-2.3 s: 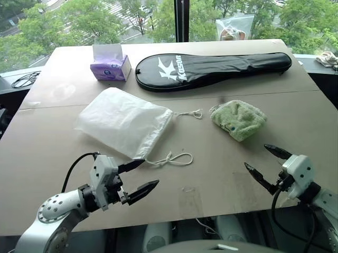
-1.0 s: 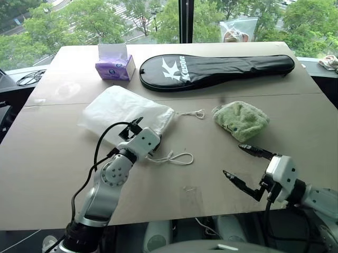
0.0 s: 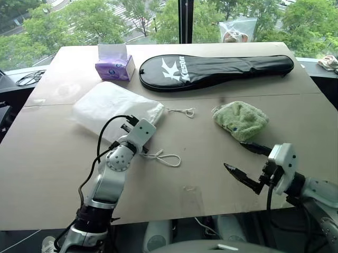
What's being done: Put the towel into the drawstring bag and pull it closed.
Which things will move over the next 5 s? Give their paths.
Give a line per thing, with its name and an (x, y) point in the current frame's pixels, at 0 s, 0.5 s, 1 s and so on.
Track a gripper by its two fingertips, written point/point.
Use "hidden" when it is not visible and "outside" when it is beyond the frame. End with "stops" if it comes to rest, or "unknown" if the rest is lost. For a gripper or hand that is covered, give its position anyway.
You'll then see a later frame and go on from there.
white drawstring bag: (117, 115) (124, 115) (134, 117) (138, 119) (142, 122) (142, 121) (142, 118) (138, 109) (133, 102) (135, 101) (135, 97)
green towel: (241, 121) (239, 120) (236, 119) (217, 116) (195, 114) (190, 121) (186, 131) (181, 142) (174, 134) (170, 130) (170, 132)
left gripper: (140, 121)/(149, 128) (147, 118)/(150, 121) (162, 117)/(162, 119) (169, 122)/(169, 124) (175, 126)/(175, 129) (174, 124)/(174, 126) (174, 121)/(174, 122) (179, 119)/(179, 121) (178, 133)/(178, 135) (182, 144)/(182, 145) (176, 128)/(176, 129)
right gripper: (224, 163)/(240, 143) (235, 135)/(246, 124) (237, 120)/(240, 116) (218, 117)/(220, 114) (193, 116)/(194, 115) (189, 124)/(190, 123) (186, 135)/(187, 134) (182, 144)/(183, 141) (178, 135)/(179, 133) (174, 130)/(175, 128) (176, 135)/(179, 129)

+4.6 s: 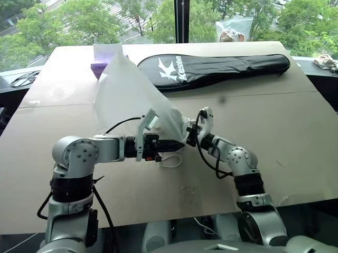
white drawstring bag: (136, 101) (135, 96) (123, 96) (132, 103) (135, 102) (137, 105) (151, 108) (160, 110) (159, 110) (159, 110) (154, 110)
green towel: (170, 130) (170, 133) (158, 119) (167, 113) (170, 112) (173, 112) (181, 122) (187, 129) (186, 129) (185, 128) (180, 124)
left gripper: (184, 144)/(184, 146) (174, 123)/(174, 125) (172, 135)/(172, 137) (192, 131)/(192, 133) (200, 129)/(200, 131) (205, 122)/(205, 124) (197, 120)/(197, 122) (188, 120)/(188, 121) (184, 117)/(184, 118) (180, 113)/(180, 115) (179, 119)/(179, 120)
right gripper: (174, 131)/(175, 129) (176, 135)/(181, 129) (170, 117)/(172, 115) (177, 109)/(178, 107) (178, 107)/(180, 105) (178, 106)/(180, 103) (183, 114)/(189, 108) (190, 122)/(197, 113) (187, 129)/(194, 119) (185, 135)/(190, 124) (180, 128)/(184, 123)

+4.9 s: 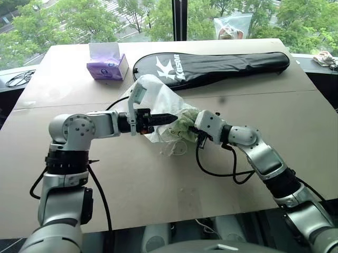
white drawstring bag: (156, 109) (147, 113) (146, 113) (145, 110) (142, 109) (140, 110) (141, 110) (157, 97) (177, 80) (184, 99) (189, 124)
green towel: (183, 124) (168, 124) (161, 124) (157, 120) (154, 119) (154, 120) (155, 121) (166, 111) (179, 98) (185, 106) (188, 130)
left gripper: (178, 117)/(178, 119) (181, 125)/(181, 126) (172, 118)/(172, 120) (164, 106)/(164, 108) (158, 106)/(159, 108) (144, 139)/(154, 146) (152, 142)/(157, 145) (118, 98)/(120, 99) (71, 44)/(73, 45) (134, 93)/(135, 95) (148, 127)/(156, 138)
right gripper: (183, 129)/(187, 123) (169, 128)/(172, 124) (175, 133)/(181, 124) (187, 124)/(194, 115) (192, 115)/(196, 112) (196, 117)/(198, 116) (201, 115)/(203, 114) (246, 89)/(248, 87) (300, 57)/(302, 55) (268, 108)/(270, 106) (238, 141)/(250, 126)

